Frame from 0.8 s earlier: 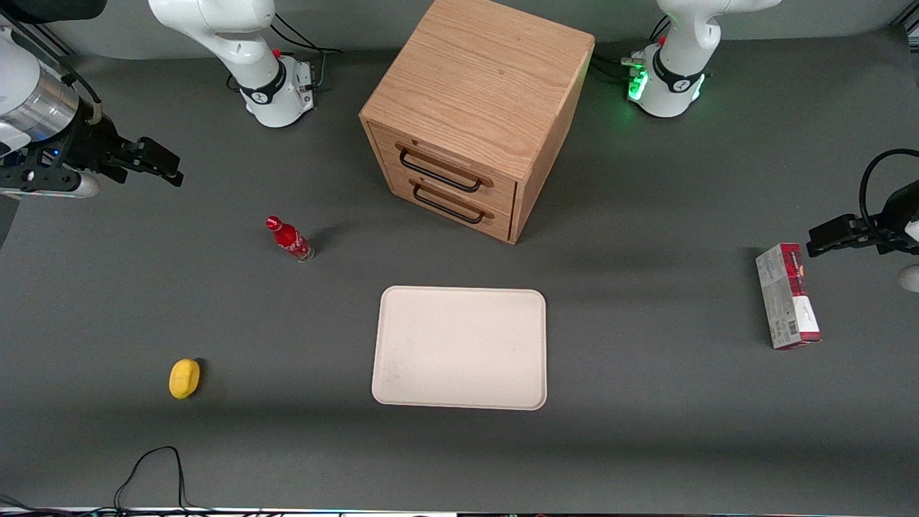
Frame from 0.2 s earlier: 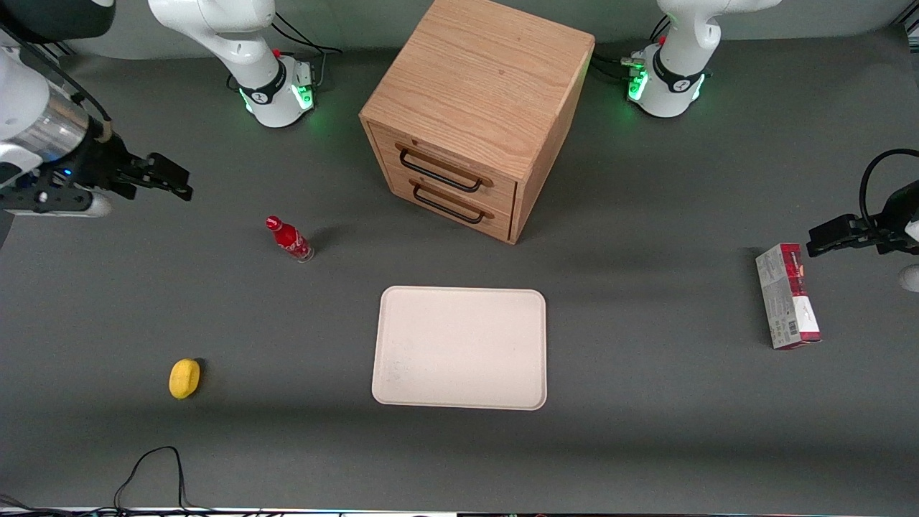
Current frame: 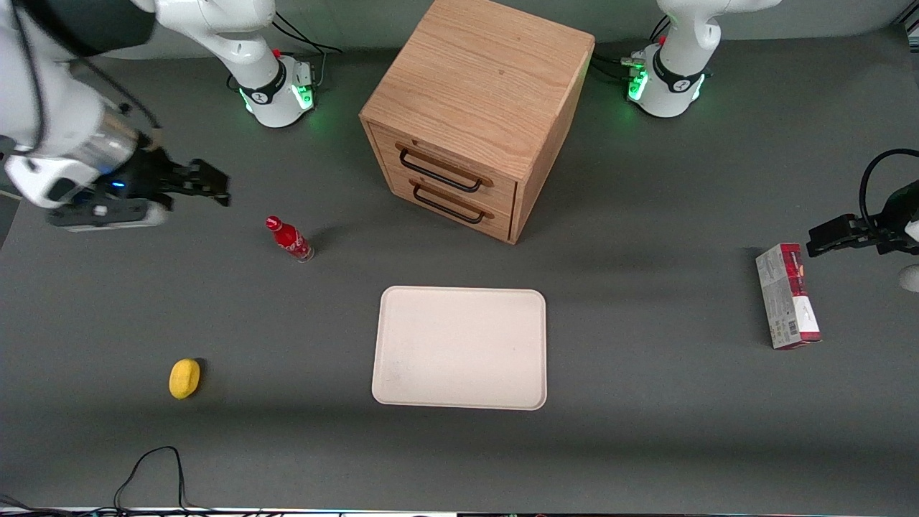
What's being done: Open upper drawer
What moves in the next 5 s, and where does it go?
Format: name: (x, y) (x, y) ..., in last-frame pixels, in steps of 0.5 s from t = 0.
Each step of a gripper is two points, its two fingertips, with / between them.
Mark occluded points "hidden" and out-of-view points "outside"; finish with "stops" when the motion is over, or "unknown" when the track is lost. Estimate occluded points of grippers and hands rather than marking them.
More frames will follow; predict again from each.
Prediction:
upper wooden drawer with black handle: (468, 121) (468, 121) (468, 121) (468, 121) (468, 121) (468, 121) (455, 146) (436, 182) (422, 208) (417, 217) (416, 218)
gripper: (174, 206)/(227, 201) (336, 180)/(383, 149) (396, 178)/(425, 136) (411, 196)/(434, 155) (419, 208)/(441, 169) (417, 215)/(438, 177) (405, 247)/(427, 208) (375, 292)/(398, 253) (359, 318)/(385, 279) (347, 332)/(375, 291) (270, 348)/(311, 305)

